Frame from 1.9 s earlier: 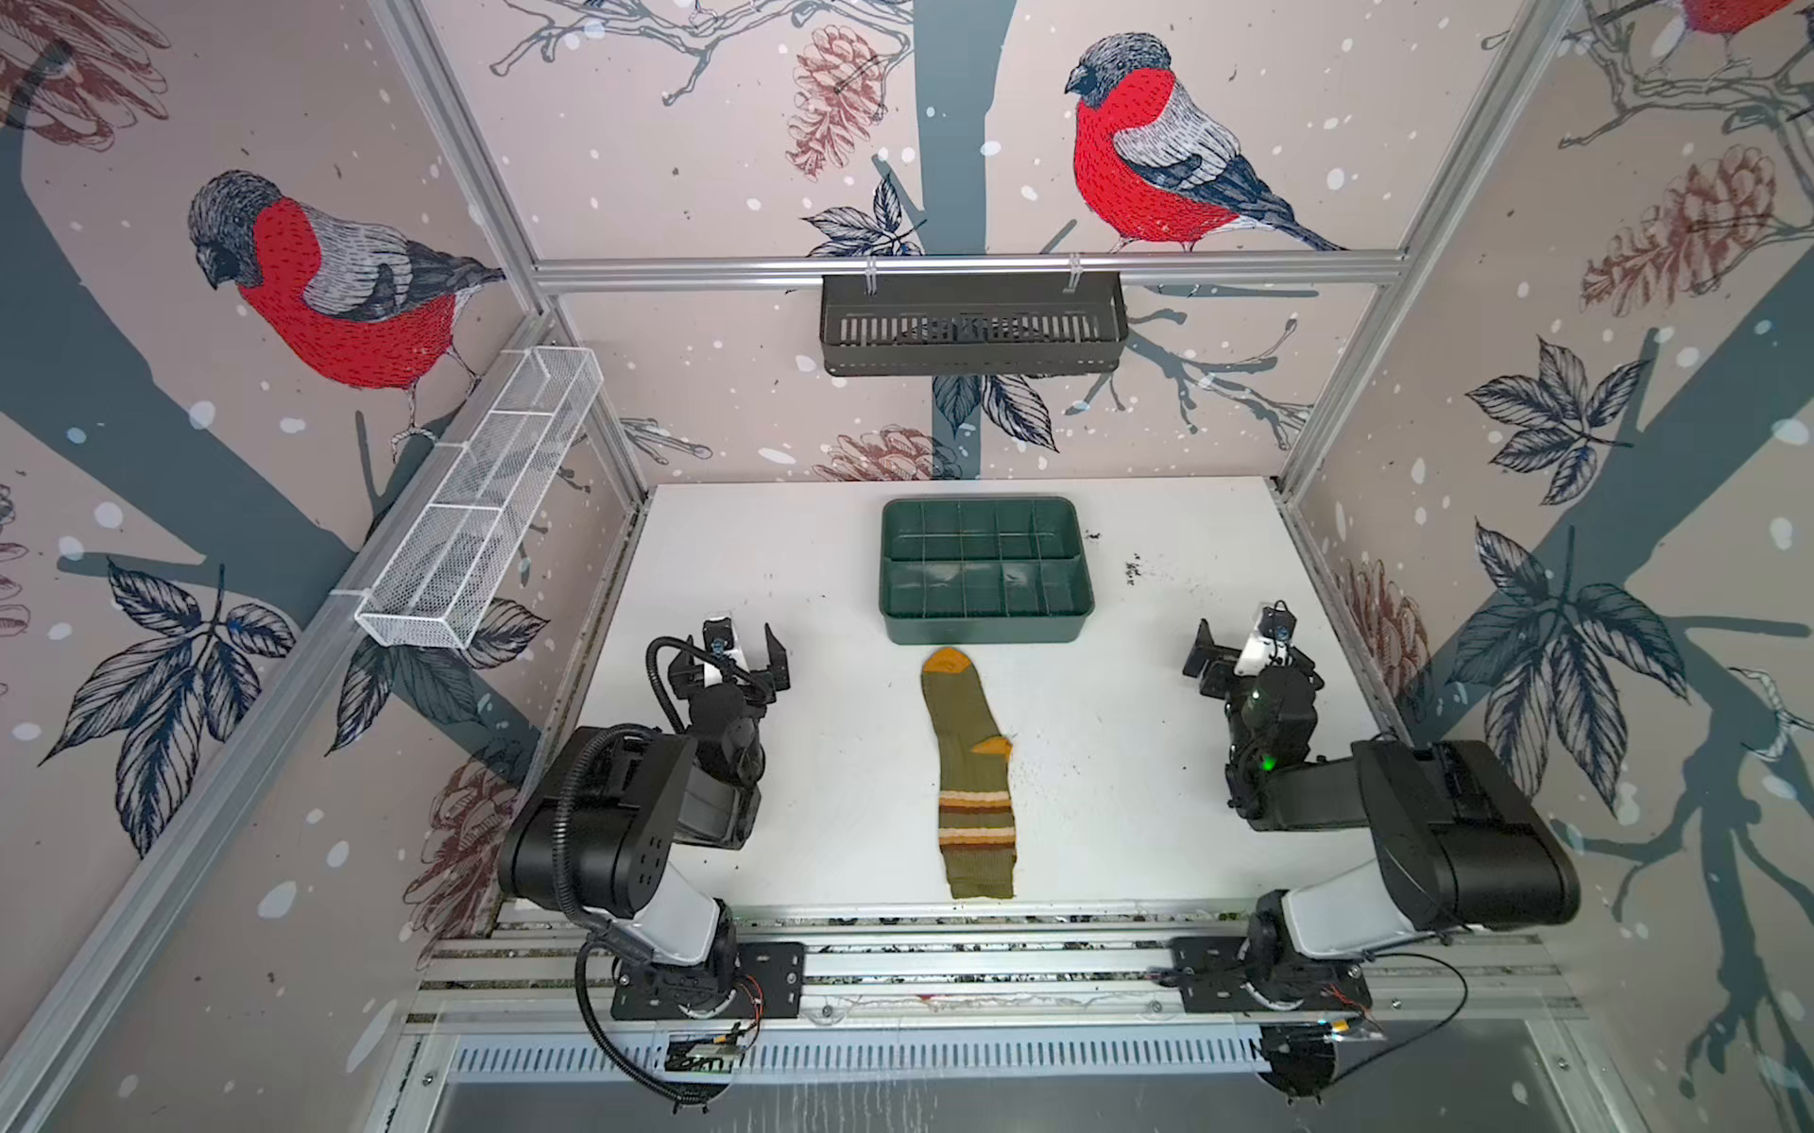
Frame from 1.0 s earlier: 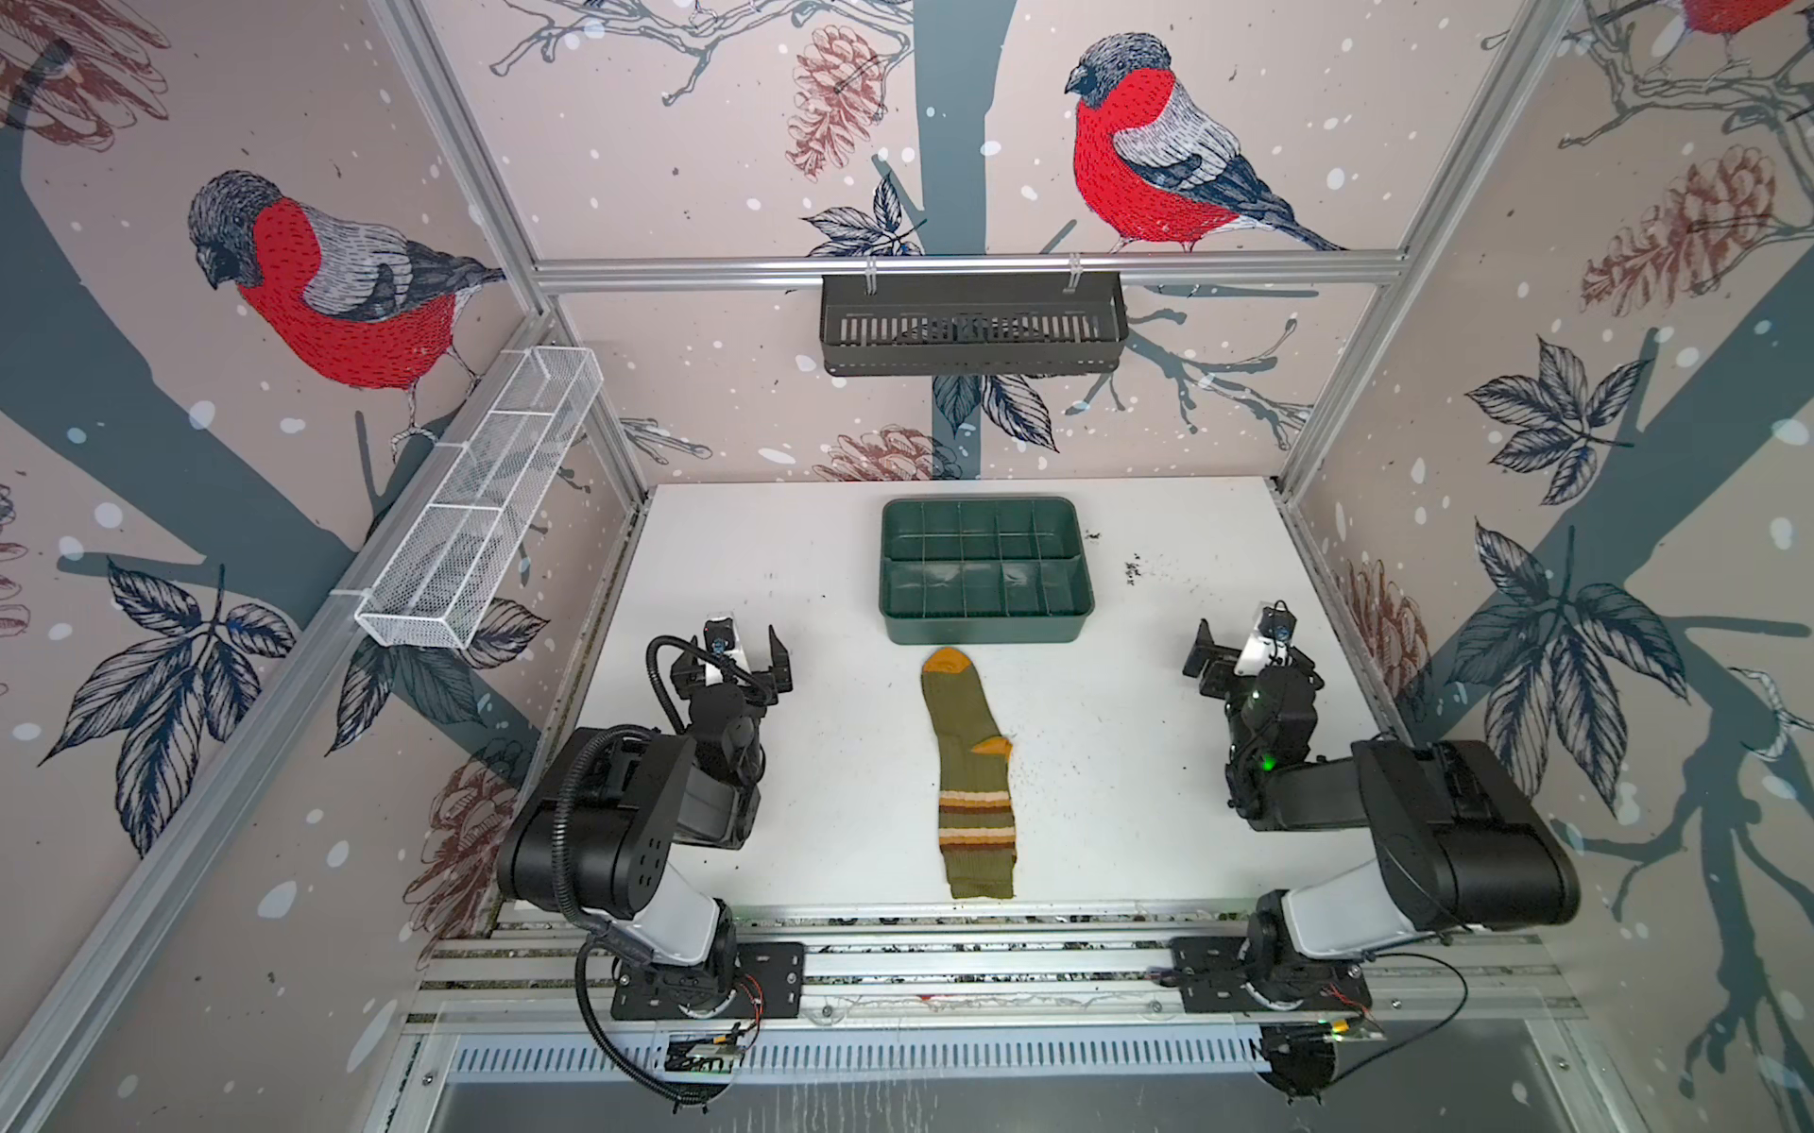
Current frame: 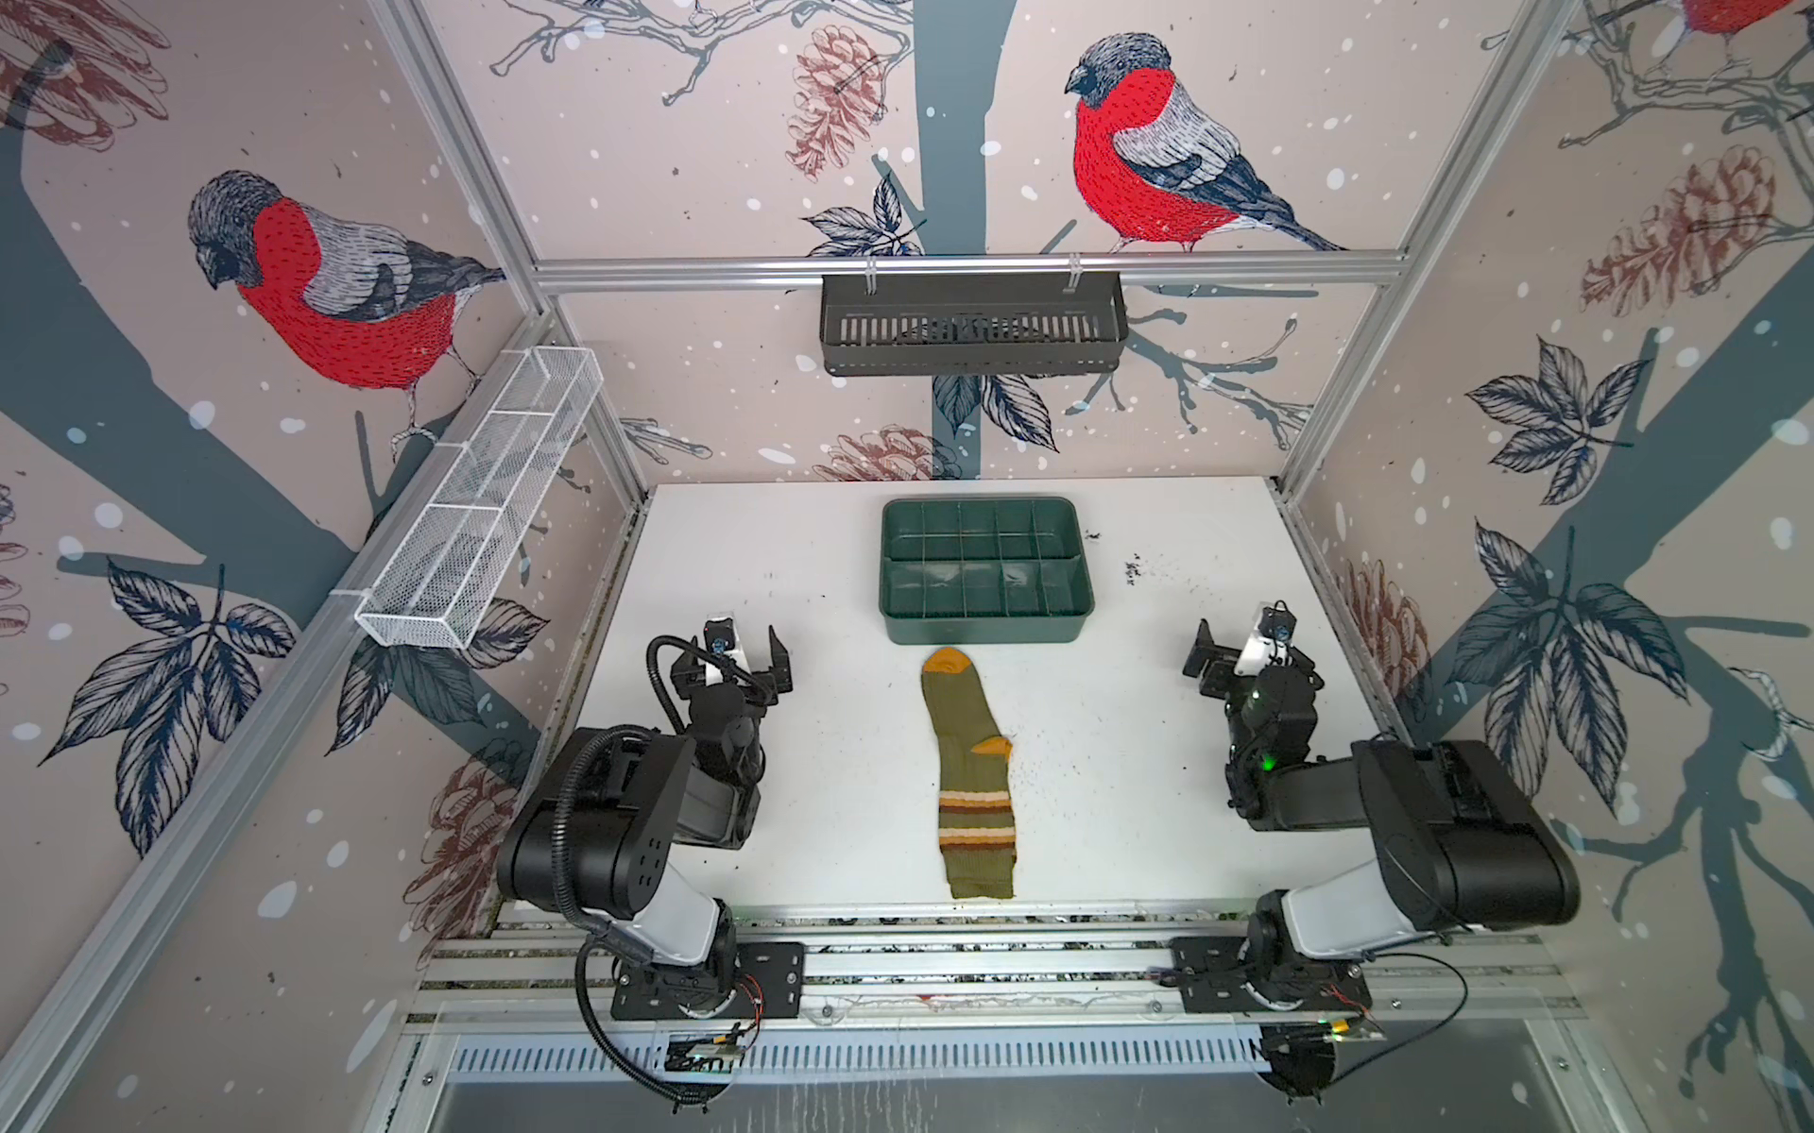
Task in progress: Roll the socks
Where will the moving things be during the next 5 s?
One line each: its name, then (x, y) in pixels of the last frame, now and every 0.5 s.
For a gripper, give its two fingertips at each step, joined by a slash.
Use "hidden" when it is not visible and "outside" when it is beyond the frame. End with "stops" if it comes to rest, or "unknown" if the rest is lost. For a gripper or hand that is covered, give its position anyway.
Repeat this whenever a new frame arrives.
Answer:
robot's left gripper: (697, 640)/(766, 630) (697, 639)/(766, 630) (710, 635)/(754, 630) (738, 565)/(769, 563) (861, 641)/(882, 647) (925, 711)/(941, 720) (949, 753)/(962, 761) (941, 745)/(954, 752) (910, 735)/(922, 739) stops
robot's right gripper: (1206, 621)/(1276, 634) (1206, 621)/(1276, 634) (1207, 620)/(1276, 634) (1143, 533)/(1192, 531) (1011, 752)/(1044, 728) (1000, 907)/(1022, 874) (996, 925)/(1013, 892) (982, 913)/(997, 880) stops

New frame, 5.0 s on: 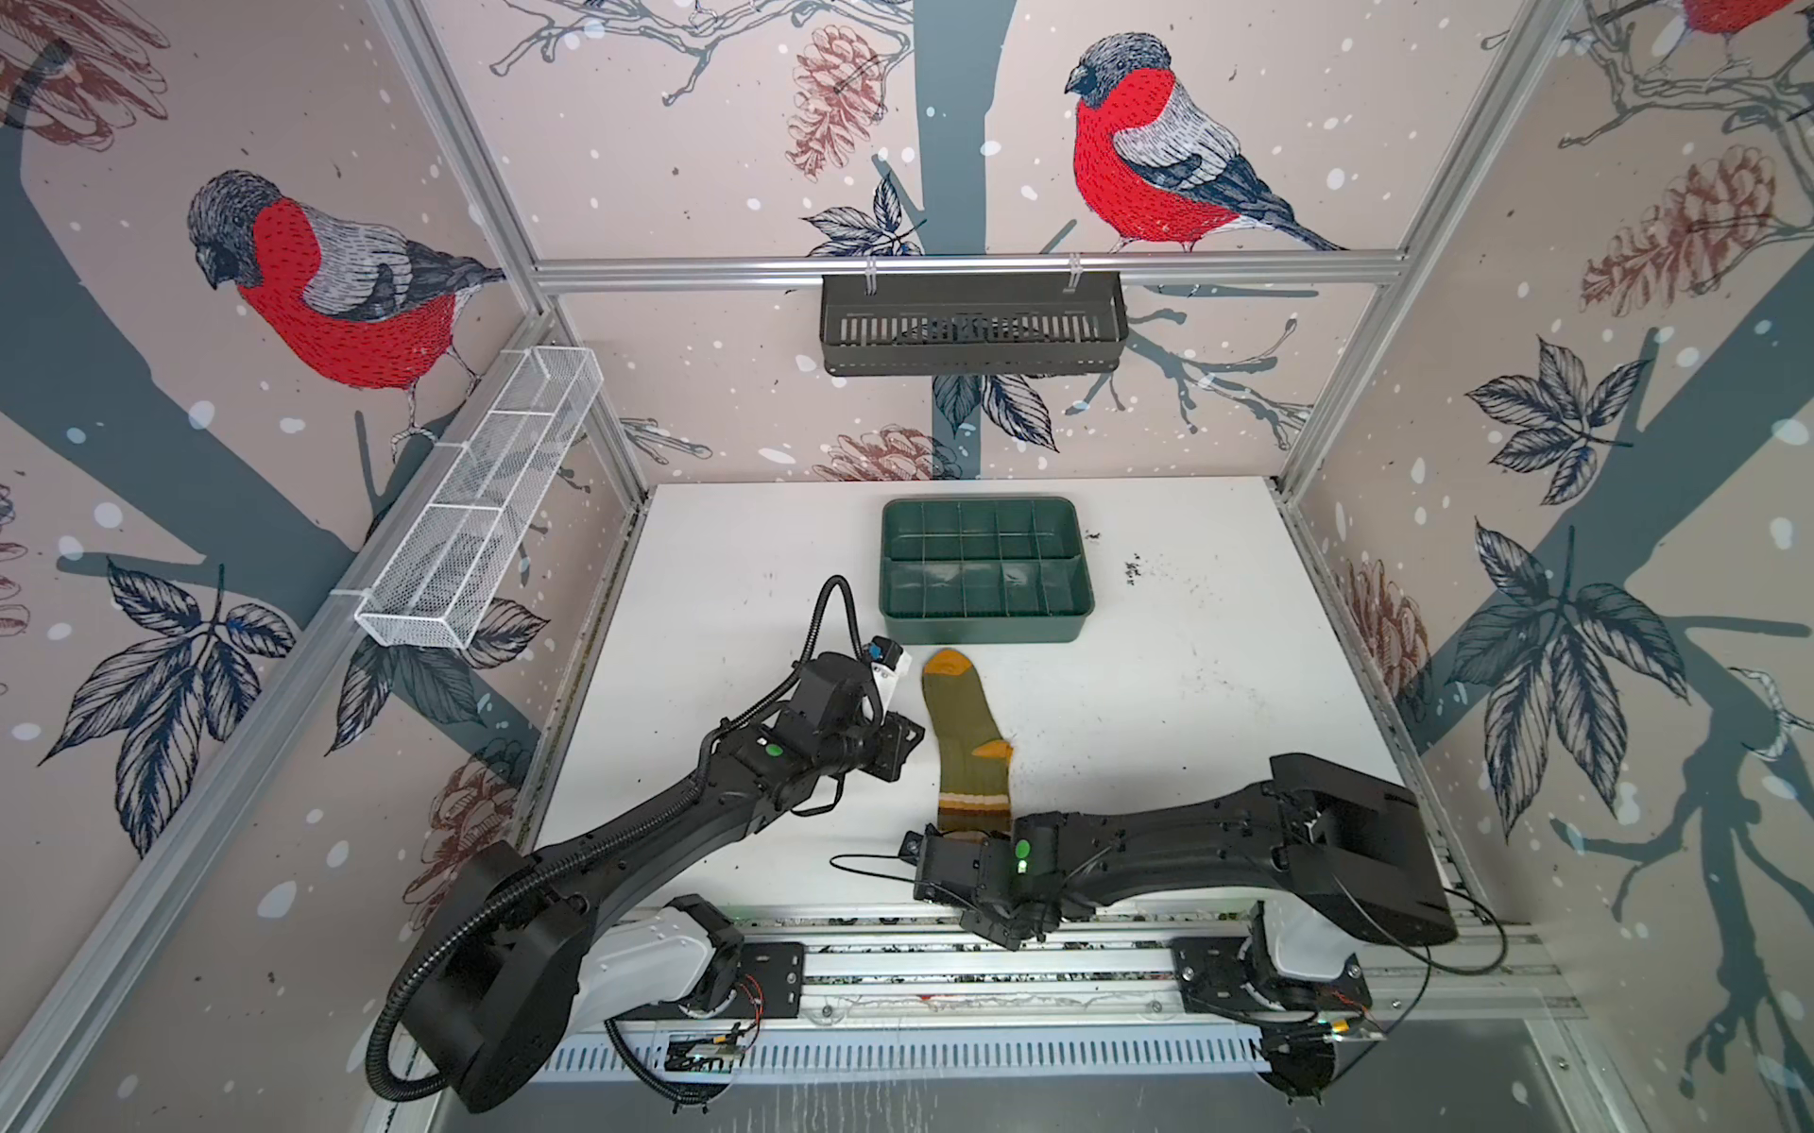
olive green and orange sock: (972, 773) (966, 762) (962, 757) (960, 751) (958, 745) stops
robot's left gripper: (911, 729)/(922, 733) (911, 724)/(923, 729) (882, 699)/(896, 703) (877, 712)/(890, 717) (908, 741)/(920, 746) (909, 761)/(920, 766) (921, 772)/(931, 777) stops
robot's right gripper: (978, 900)/(986, 879) (965, 871)/(967, 867) (958, 864)/(959, 863) (949, 828)/(950, 827) (951, 804)/(953, 803) (953, 781)/(955, 780) (952, 773)/(955, 772) stops

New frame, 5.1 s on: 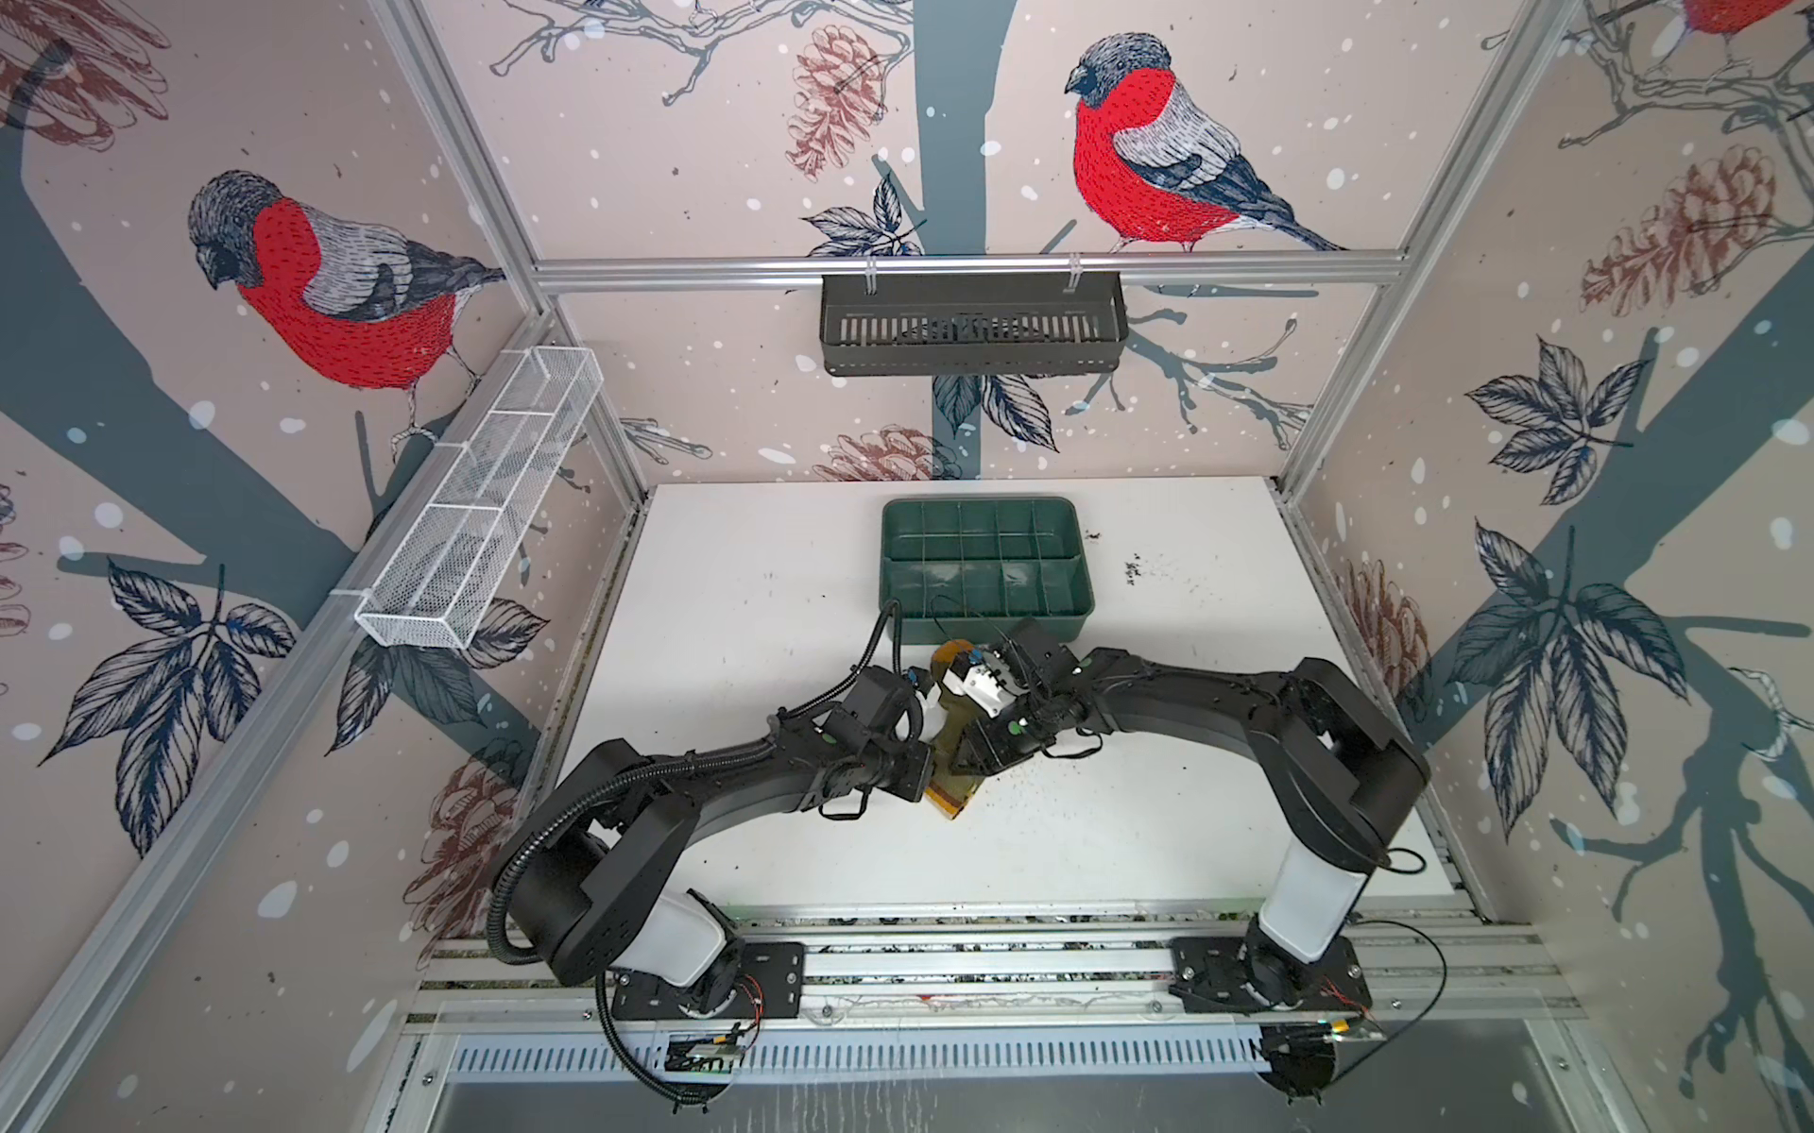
robot's right gripper: (950, 764)/(966, 758) (941, 776)/(951, 769) (936, 804)/(951, 786) (938, 809)/(953, 788) (934, 812)/(951, 788) (934, 813)/(951, 790) (936, 799)/(954, 777) (974, 686)/(995, 679) (967, 681)/(975, 678) stops

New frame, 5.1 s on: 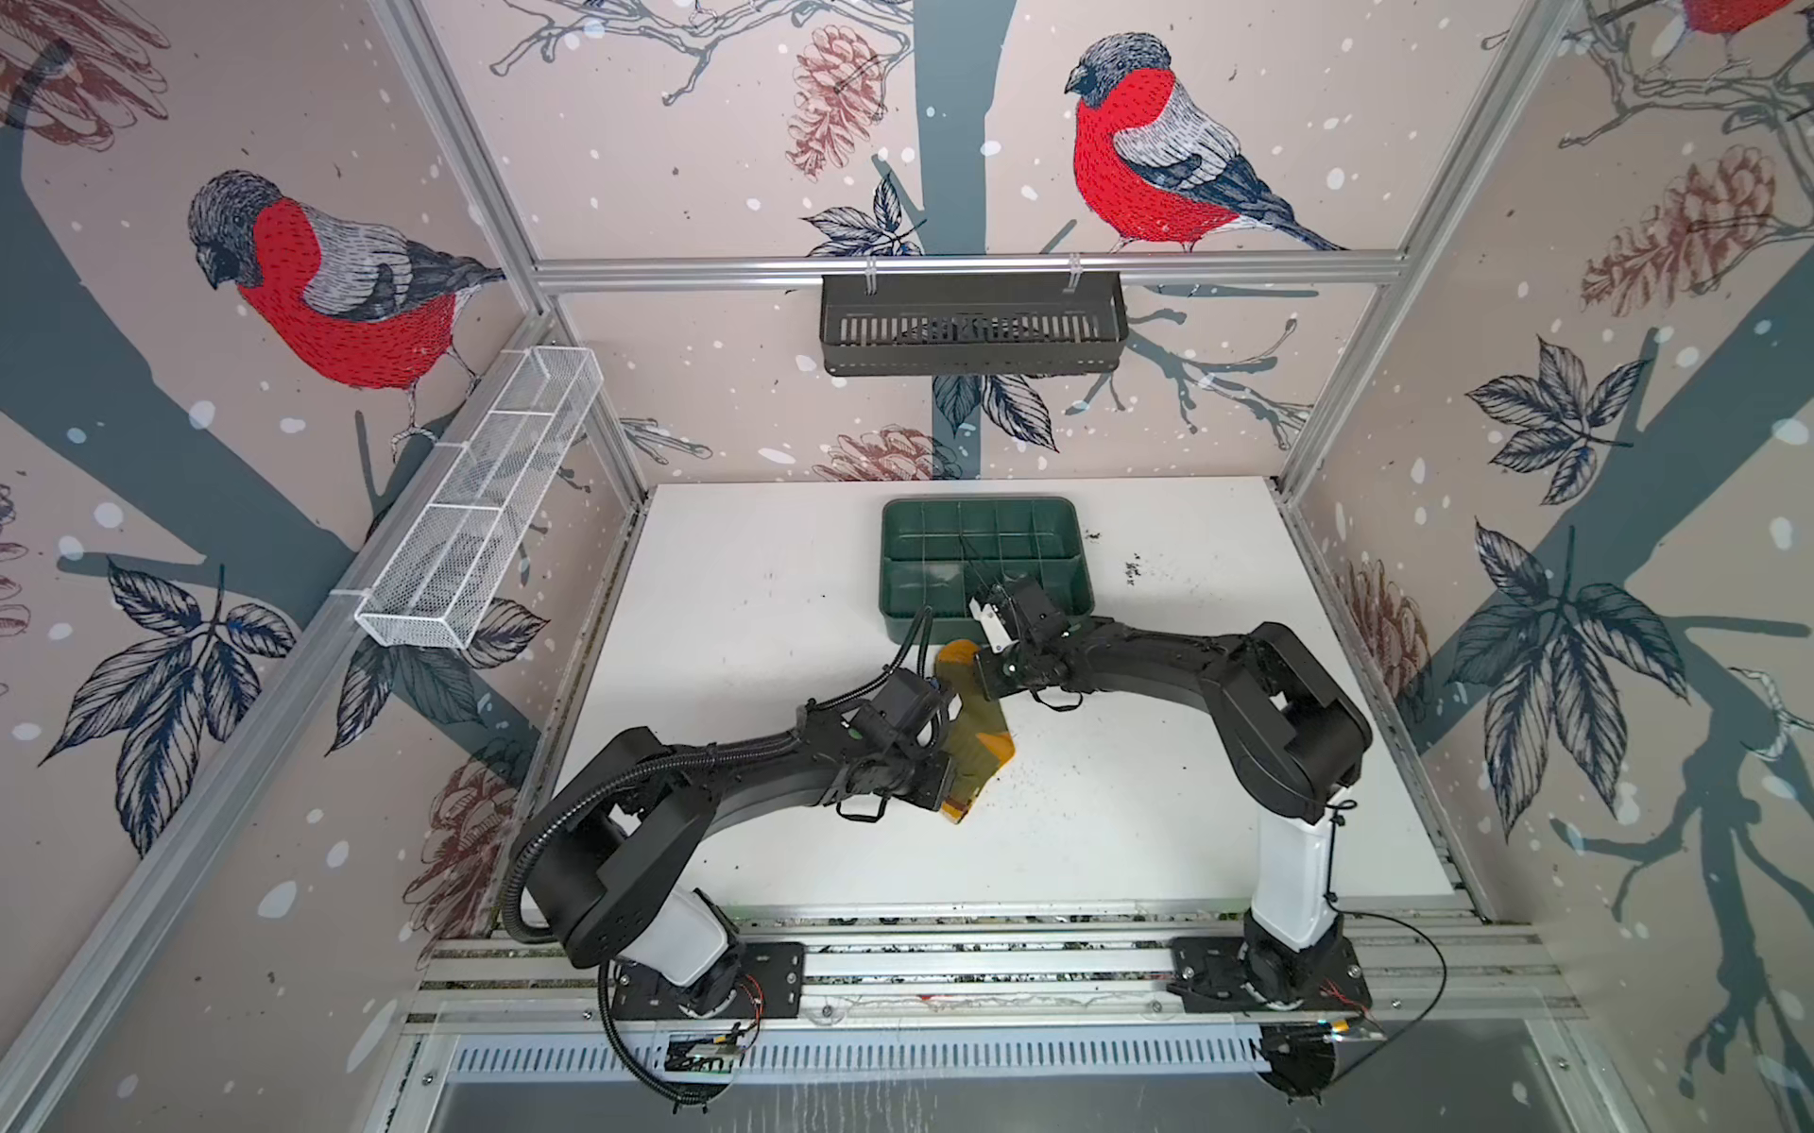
olive green and orange sock: (969, 734) (990, 732) (993, 723) (984, 725) (984, 725) (984, 725) (984, 725) (984, 725) (986, 722) (995, 722) (1007, 726)
robot's left gripper: (944, 783)/(950, 785) (938, 769)/(944, 772) (933, 759)/(941, 762) (874, 686)/(894, 688) (783, 645)/(812, 641) (787, 646)/(815, 641) (789, 645)/(817, 641) (786, 646)/(814, 642) (786, 645)/(814, 642) (797, 649)/(824, 647) (830, 667)/(851, 667)
robot's right gripper: (979, 673)/(985, 672) (1033, 714)/(1042, 713) (1042, 706)/(1063, 704) (954, 746)/(983, 728) (903, 798)/(931, 771) (908, 794)/(934, 767) (908, 780)/(935, 753) (916, 778)/(943, 751) (926, 766)/(944, 750) (949, 750)/(952, 748) (964, 753)/(967, 753)

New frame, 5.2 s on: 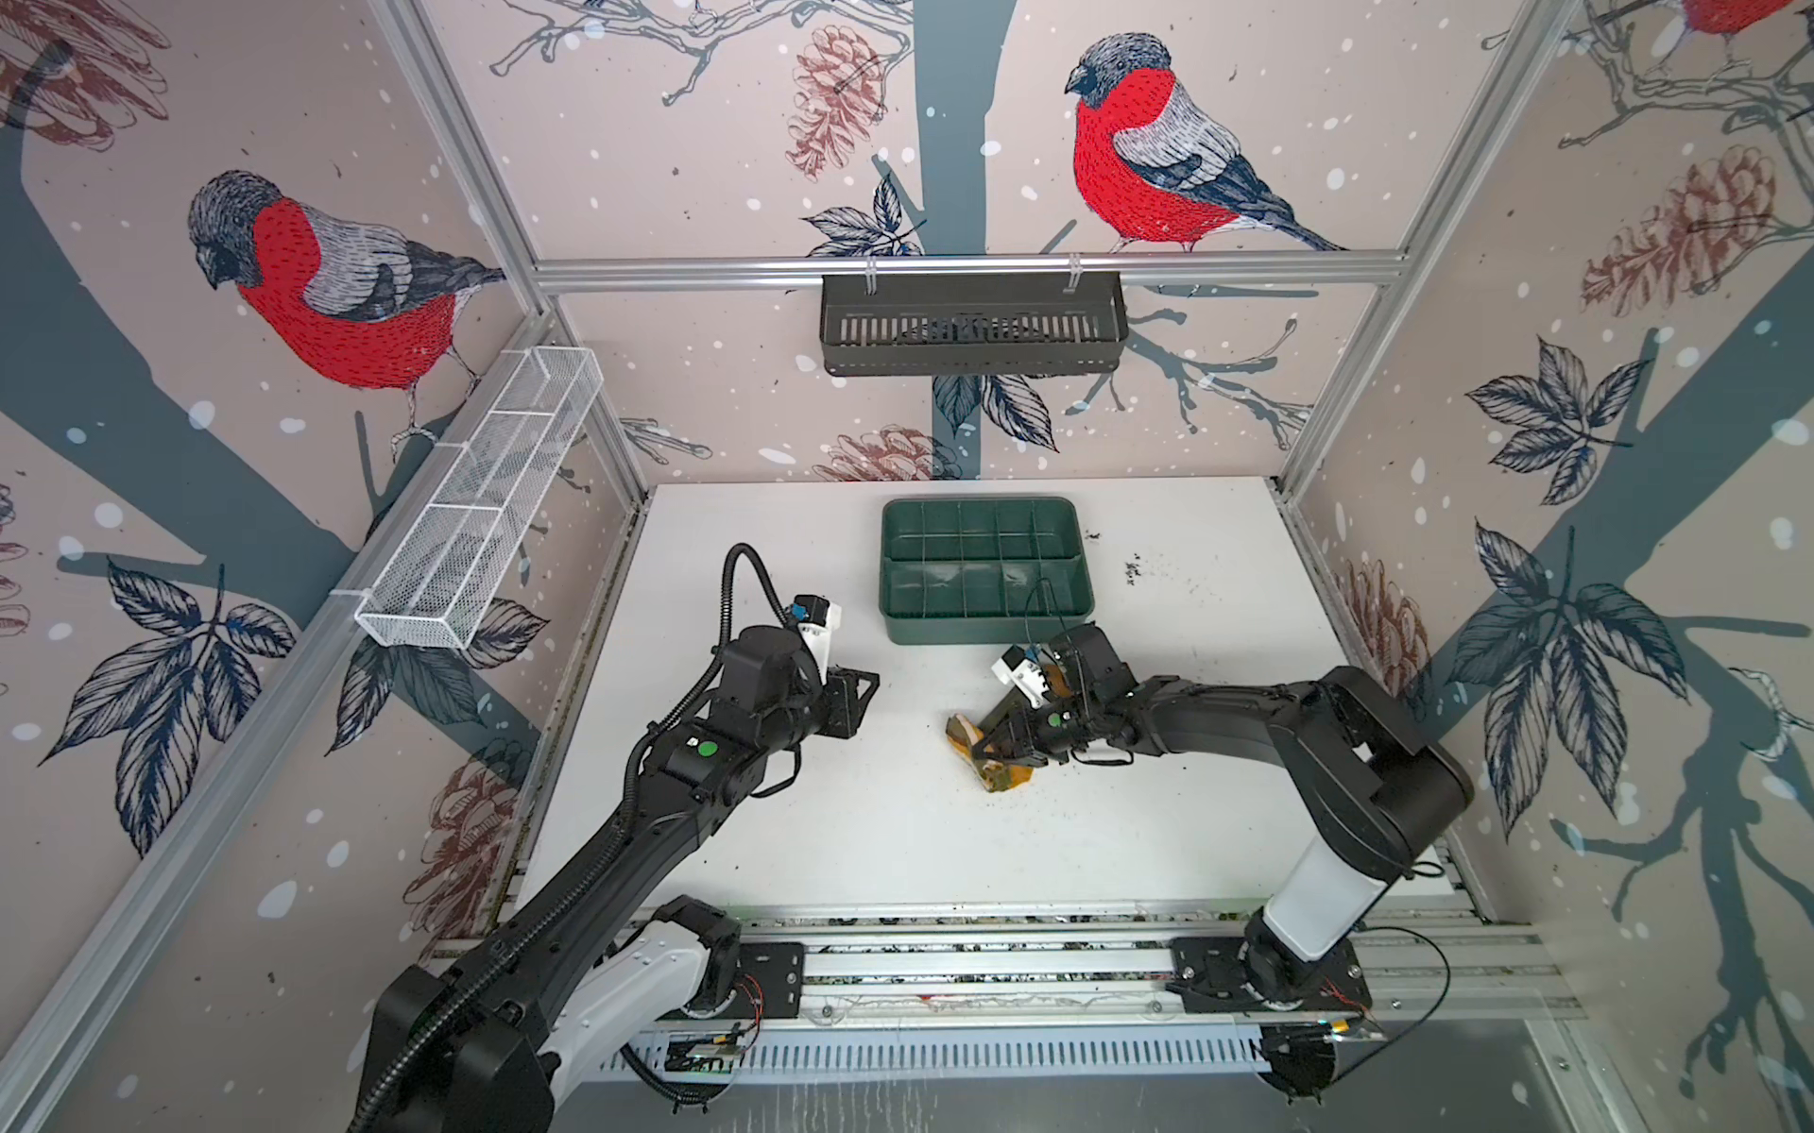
robot's left gripper: (856, 676)/(876, 679) (907, 700)/(927, 705) (920, 701)/(938, 707) (958, 714)/(975, 720) (966, 718)/(982, 725) (956, 732)/(972, 739) (949, 762)/(964, 769) (969, 759)/(983, 765) (984, 763)/(996, 769) stops
robot's right gripper: (976, 750)/(978, 751) (988, 747)/(989, 749) (980, 750)/(981, 752) (995, 750)/(997, 752) (998, 755)/(999, 756) (976, 777)/(978, 779) (984, 783)/(987, 788) (987, 784)/(991, 788) (990, 783)/(993, 787) (989, 755)/(1021, 772) (1001, 753)/(1034, 760)

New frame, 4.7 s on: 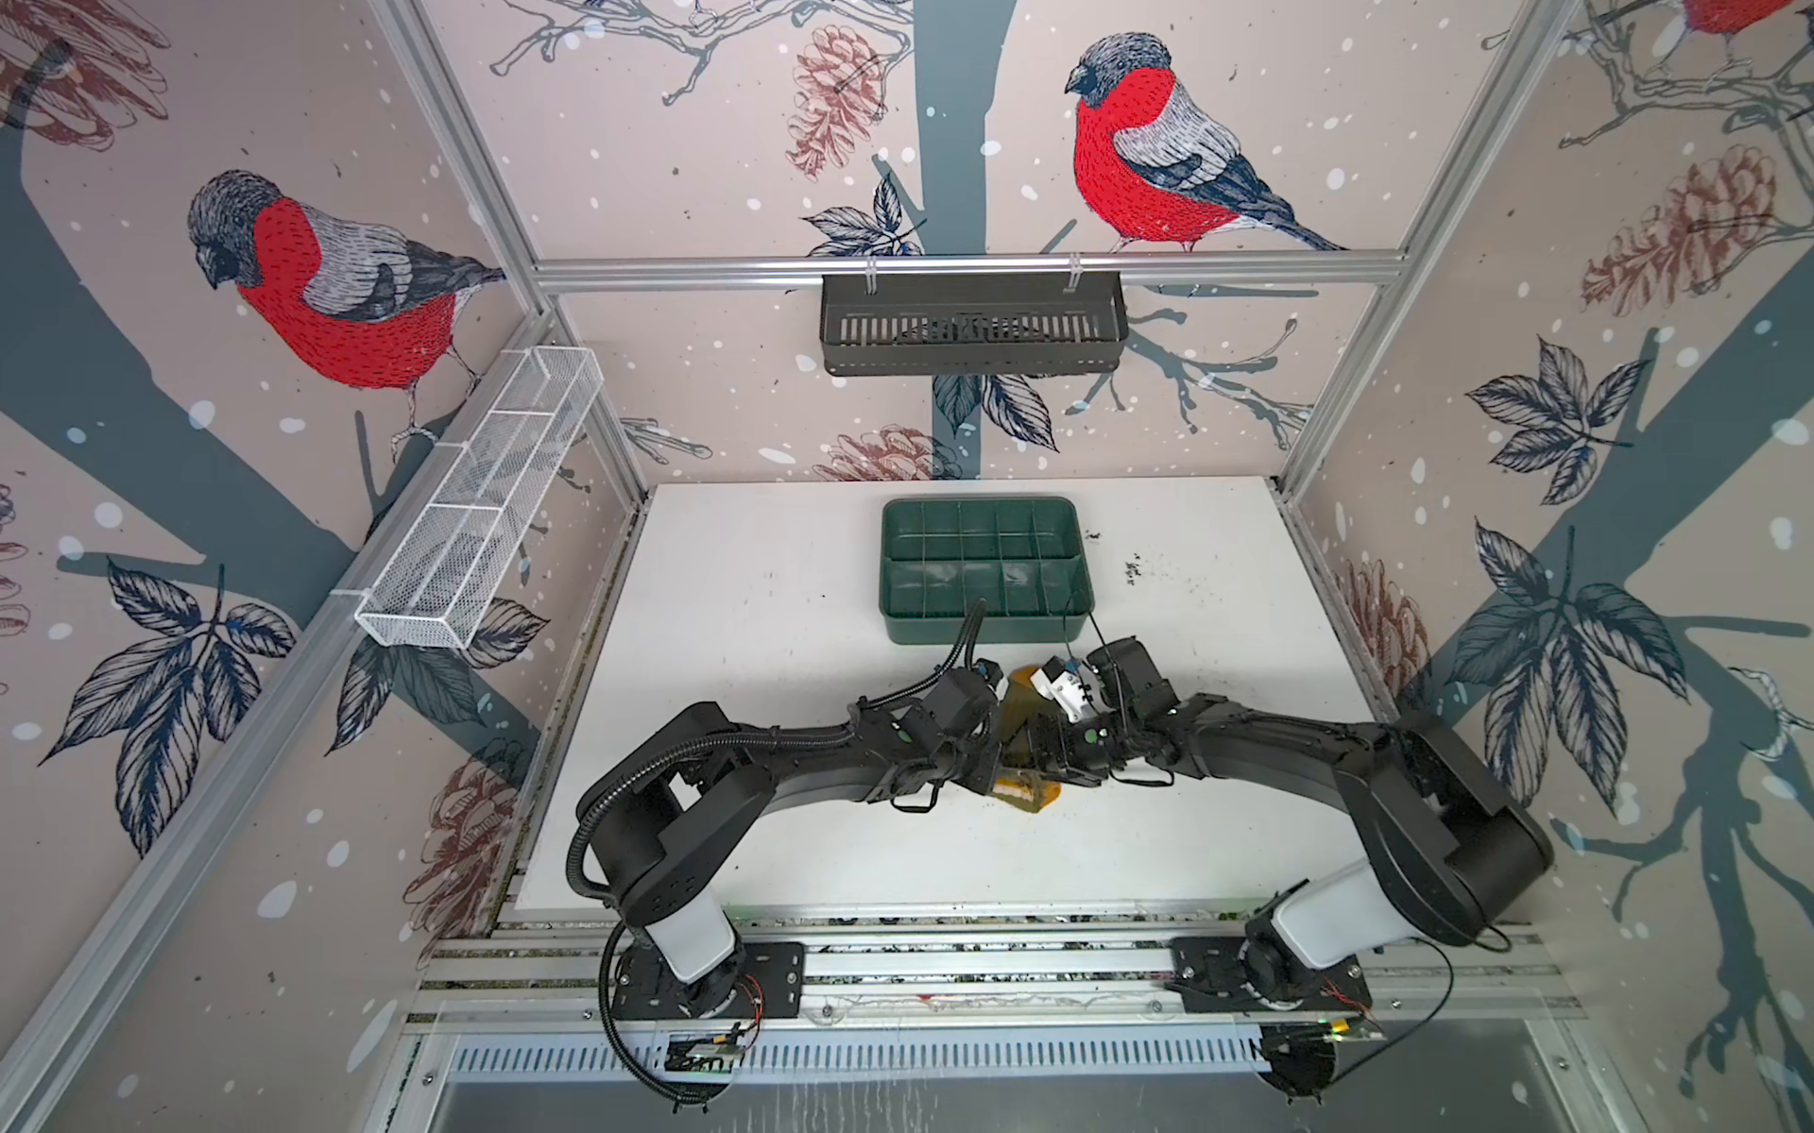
robot's left gripper: (990, 757)/(1001, 762) (995, 758)/(1005, 763) (998, 757)/(1008, 762) (1000, 760)/(1010, 764) (1000, 759)/(1010, 763) (999, 758)/(1009, 763) (992, 742)/(1009, 749) (1008, 761)/(1017, 766) (1028, 777)/(1036, 781) stops
robot's right gripper: (994, 755)/(1028, 767) (1010, 738)/(1041, 739) (1008, 763)/(1038, 750) (1013, 784)/(1040, 768) (1009, 777)/(1034, 761) (1021, 779)/(1021, 778) (1042, 776)/(1043, 776) (1048, 783)/(1050, 783) (1052, 785)/(1054, 785) (1050, 781)/(1064, 781) (1043, 762)/(1072, 752)

